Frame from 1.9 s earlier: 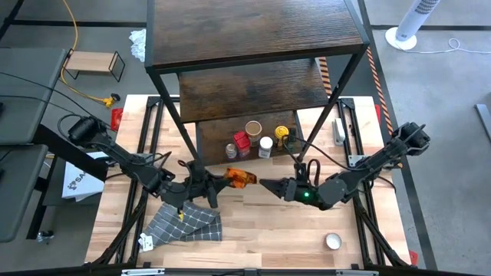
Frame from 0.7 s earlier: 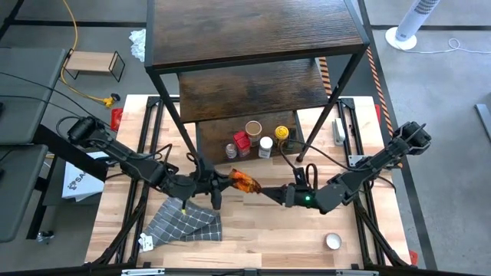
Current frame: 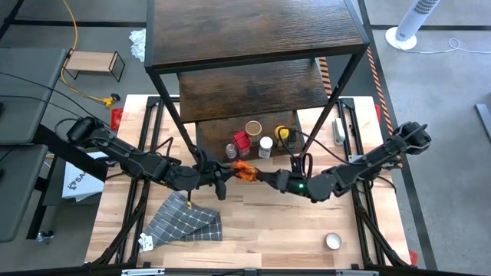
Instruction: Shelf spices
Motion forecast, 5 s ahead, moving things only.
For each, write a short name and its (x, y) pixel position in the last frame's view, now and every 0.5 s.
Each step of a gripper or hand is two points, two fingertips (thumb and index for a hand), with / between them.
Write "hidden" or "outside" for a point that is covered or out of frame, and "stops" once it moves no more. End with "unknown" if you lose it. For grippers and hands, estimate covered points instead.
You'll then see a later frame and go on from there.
orange spice packet: (245, 171) (245, 174) (258, 182) (263, 207) (258, 214) (252, 211) (251, 208) (245, 196) (236, 177) (227, 158) (223, 149)
robot's left gripper: (239, 168)/(239, 169) (239, 167)/(239, 168) (239, 190)/(239, 196) (243, 202)/(239, 213) (244, 202)/(236, 213) (247, 195)/(240, 206) (251, 204)/(245, 212) (241, 210)/(240, 212) (223, 200)/(224, 202) (223, 160)/(225, 161) (226, 152)/(228, 153)
robot's right gripper: (257, 173)/(259, 175) (258, 172)/(258, 172) (267, 182)/(267, 182) (275, 208)/(275, 208) (263, 208)/(263, 208) (262, 210)/(262, 210) (259, 202)/(259, 202) (262, 209)/(261, 206) (266, 218)/(266, 210) (267, 203)/(268, 193) (271, 205)/(272, 194)

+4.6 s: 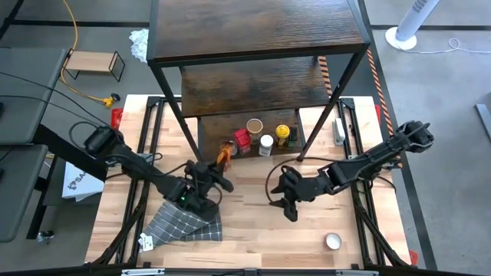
orange spice packet: (225, 154) (222, 147) (219, 141) (220, 141) (218, 145) (216, 147) (216, 145) (216, 144) (217, 143) hidden hidden
robot's left gripper: (224, 156)/(225, 157) (224, 150)/(226, 151) (217, 138)/(218, 138) (219, 140)/(221, 140) (218, 140)/(224, 140) (217, 138)/(226, 139) (212, 131)/(225, 133) (211, 127)/(224, 129) (214, 120)/(228, 122) (216, 112)/(231, 115) (225, 113)/(240, 119)

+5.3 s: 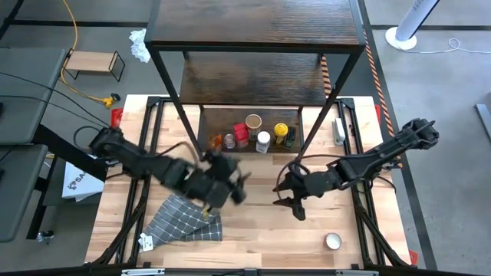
robot's left gripper: (242, 155)/(252, 168) (203, 203)/(203, 203) (196, 178)/(196, 178) (221, 186)/(221, 186) (224, 178)/(224, 178) (224, 165)/(224, 165) (225, 181)/(225, 181) (224, 169)/(224, 169) (209, 167)/(209, 167) (201, 176)/(201, 176) (199, 174)/(199, 175)
robot's right gripper: (272, 203)/(272, 192) (292, 215)/(293, 214) (301, 200)/(301, 200) (293, 190)/(293, 190) (293, 171)/(293, 171) (293, 160)/(293, 160) (293, 168)/(293, 168) (291, 161)/(291, 161) (292, 157)/(292, 157) (291, 157)/(291, 157) (286, 151)/(286, 151)

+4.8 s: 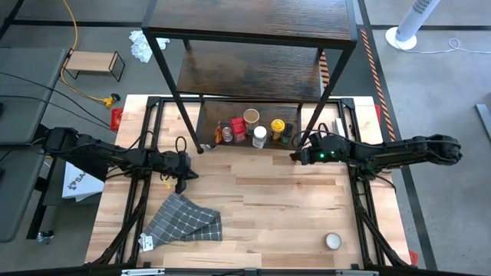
robot's left gripper: (197, 177)/(197, 177) (199, 168)/(199, 168) (192, 161)/(192, 162) stops
robot's right gripper: (289, 155)/(289, 155) (284, 146)/(284, 146) (282, 142)/(282, 142) (288, 154)/(288, 154) (322, 153)/(322, 153) (314, 166)/(314, 166) (305, 162)/(305, 162) (299, 159)/(299, 159) (301, 170)/(301, 170) (308, 158)/(308, 158) (308, 158)/(308, 158)

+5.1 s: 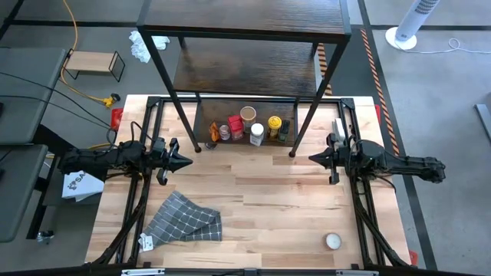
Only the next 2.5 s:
human hand: outside outside (0, 182)/(5, 184) (0, 177)/(6, 178) (0, 174)/(7, 174) (0, 174)/(7, 174)

